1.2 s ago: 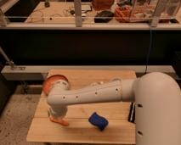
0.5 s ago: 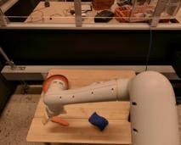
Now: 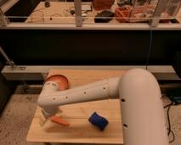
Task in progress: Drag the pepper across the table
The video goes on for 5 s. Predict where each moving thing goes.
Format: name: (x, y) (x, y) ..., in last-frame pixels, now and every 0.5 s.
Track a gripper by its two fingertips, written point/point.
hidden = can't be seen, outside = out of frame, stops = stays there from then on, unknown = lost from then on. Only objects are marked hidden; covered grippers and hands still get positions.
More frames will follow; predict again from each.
orange pepper: (60, 121) (60, 121) (59, 121) (58, 123) (58, 123) (60, 120) (63, 118) (66, 117) (69, 116) (71, 116) (73, 116)
robot's right gripper: (58, 113)/(40, 128) (58, 114)/(41, 128) (54, 117)/(43, 126) (50, 120)/(49, 121) (50, 119)/(49, 120) (52, 118)/(51, 119) (56, 114)/(55, 115) (61, 111)/(60, 112) (62, 112)/(61, 112) (65, 111)/(64, 111) (66, 111)/(65, 111)

